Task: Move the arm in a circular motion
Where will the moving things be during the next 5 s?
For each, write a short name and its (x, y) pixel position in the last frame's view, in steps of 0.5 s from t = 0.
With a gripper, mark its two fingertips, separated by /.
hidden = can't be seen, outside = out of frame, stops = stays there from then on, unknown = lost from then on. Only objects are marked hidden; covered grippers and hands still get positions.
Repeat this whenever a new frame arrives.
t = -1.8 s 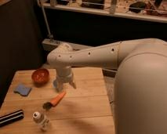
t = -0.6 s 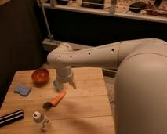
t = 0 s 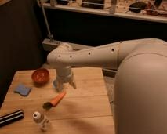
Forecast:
robot's right gripper: (59, 88)/(75, 86) (59, 88)/(75, 86) (59, 88)/(75, 86) (59, 88)/(75, 86) (59, 88)/(75, 86) (62, 89)/(79, 88) (78, 88)/(94, 92) (97, 80)/(112, 86) (98, 65)/(112, 69) (80, 56)/(94, 57) (59, 60)/(72, 57)

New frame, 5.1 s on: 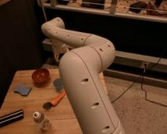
robot's right gripper: (56, 61)/(69, 58) (44, 74)/(59, 68) (41, 89)/(56, 81) (53, 97)/(69, 89) (68, 102)/(84, 99) (93, 92)/(109, 96) (97, 72)/(112, 76) (77, 58)/(90, 58) (56, 60)/(69, 57) (35, 70)/(48, 62) (31, 88)/(44, 76)

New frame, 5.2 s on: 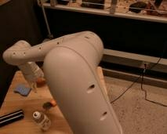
robot's right gripper: (34, 93)/(48, 82) (42, 100)/(57, 89) (59, 102)/(75, 95) (87, 99)/(105, 99) (113, 83)/(130, 87) (109, 61)/(124, 65) (86, 54)/(99, 53) (55, 64)/(69, 59) (41, 84)/(55, 74) (43, 101)/(58, 89) (61, 106)/(77, 97)

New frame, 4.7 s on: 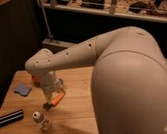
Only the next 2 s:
robot's right gripper: (48, 103)/(63, 92) (71, 105)/(88, 100) (102, 94)/(120, 97) (130, 61)/(148, 67) (97, 49)/(112, 51)

